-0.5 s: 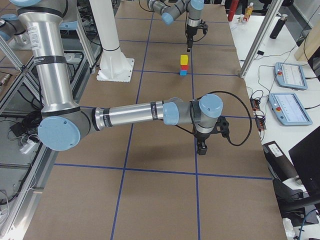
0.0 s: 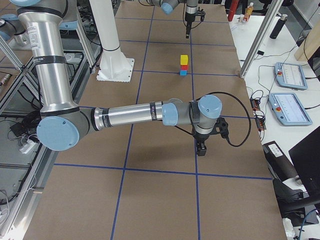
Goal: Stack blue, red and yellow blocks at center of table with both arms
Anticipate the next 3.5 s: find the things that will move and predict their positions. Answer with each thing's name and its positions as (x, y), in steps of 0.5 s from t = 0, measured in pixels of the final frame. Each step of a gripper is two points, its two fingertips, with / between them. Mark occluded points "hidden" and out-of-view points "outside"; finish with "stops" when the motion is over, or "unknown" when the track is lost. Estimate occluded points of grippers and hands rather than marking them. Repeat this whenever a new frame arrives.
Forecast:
robot's left gripper: (187, 24)/(186, 29) (187, 7)/(185, 12) (183, 2)/(183, 7) (183, 0)/(183, 5) stops
robot's right gripper: (194, 137)/(198, 154) (189, 145)/(191, 163) (182, 149)/(182, 168) (179, 151)/(178, 170) (177, 152)/(177, 170) (177, 153)/(176, 171) (175, 156)/(175, 174) (175, 156)/(174, 174)

